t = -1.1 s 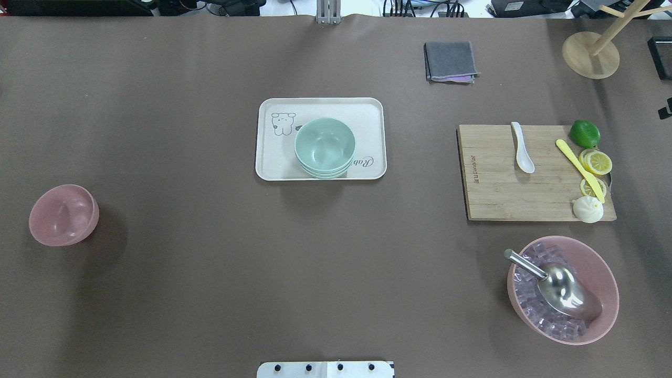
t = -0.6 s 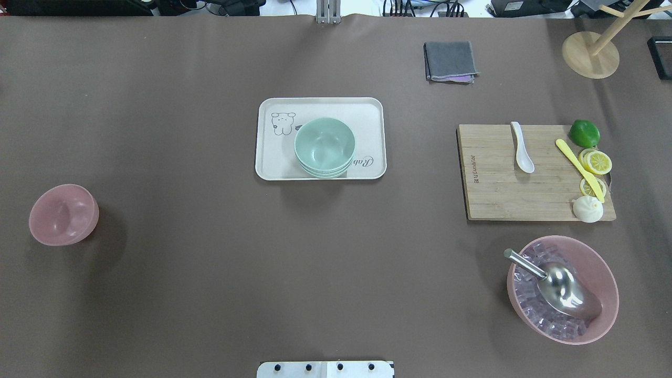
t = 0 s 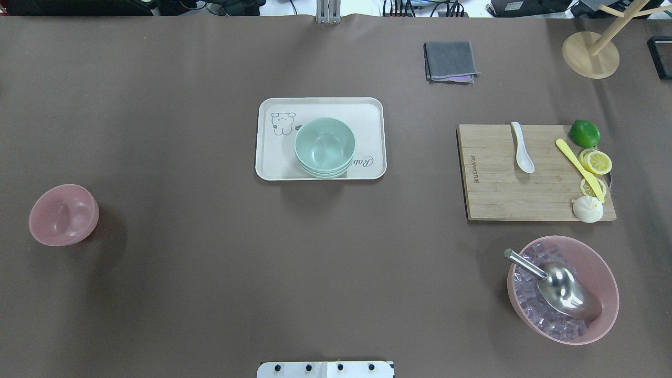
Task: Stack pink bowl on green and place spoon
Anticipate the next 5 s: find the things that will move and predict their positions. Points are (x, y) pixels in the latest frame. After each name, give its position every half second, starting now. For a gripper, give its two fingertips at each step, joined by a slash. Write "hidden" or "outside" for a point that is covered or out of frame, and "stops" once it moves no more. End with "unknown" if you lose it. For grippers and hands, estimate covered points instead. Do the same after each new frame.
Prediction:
small pink bowl: (64, 215) (64, 215) (64, 215) (64, 215) (64, 215) (64, 215) (76, 211) (149, 166) (227, 128) (289, 114) (317, 120)
robot's left gripper: outside outside outside outside outside/(10, 174) (18, 198)/(50, 203) (43, 207)/(57, 209) (111, 172)/(112, 172) (228, 120)/(229, 120) (274, 116)/(276, 116) (289, 128)/(291, 128)
robot's right gripper: outside outside (653, 141)/outside (622, 147)/(659, 144) (557, 143)/(593, 144) (516, 143)/(551, 145) (505, 141)/(540, 143) (500, 138)/(534, 140) (499, 138)/(533, 140) (504, 141)/(534, 142) (510, 139)/(520, 140)

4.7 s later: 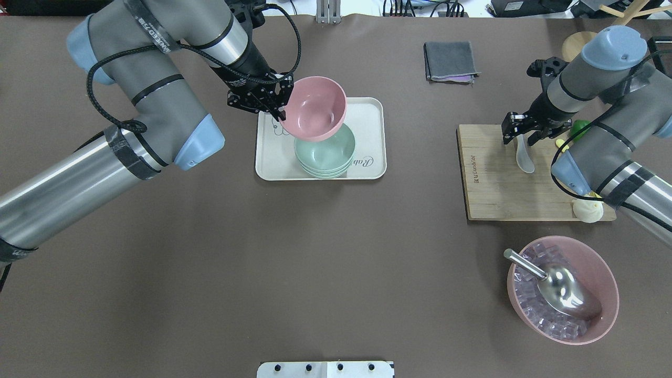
small pink bowl: (313, 108) (319, 127) (326, 145) stops
white ceramic spoon: (522, 149) (504, 137) (484, 125) (416, 125) (347, 125) (324, 130) stops
robot's left gripper: (280, 117)/(281, 117) (294, 139)/(296, 138) (276, 135)/(295, 132) (171, 115)/(204, 105) (107, 116)/(138, 108) (104, 114)/(135, 107) (83, 105)/(114, 97) outside/(28, 114) outside outside outside
robot's right gripper: (505, 141)/(531, 143) (512, 136)/(515, 136) (478, 109)/(481, 109) (388, 92)/(391, 93) (325, 103)/(328, 104) (350, 116)/(368, 126) (401, 88)/(437, 109) (559, 96)/(596, 103) (665, 115)/outside outside outside

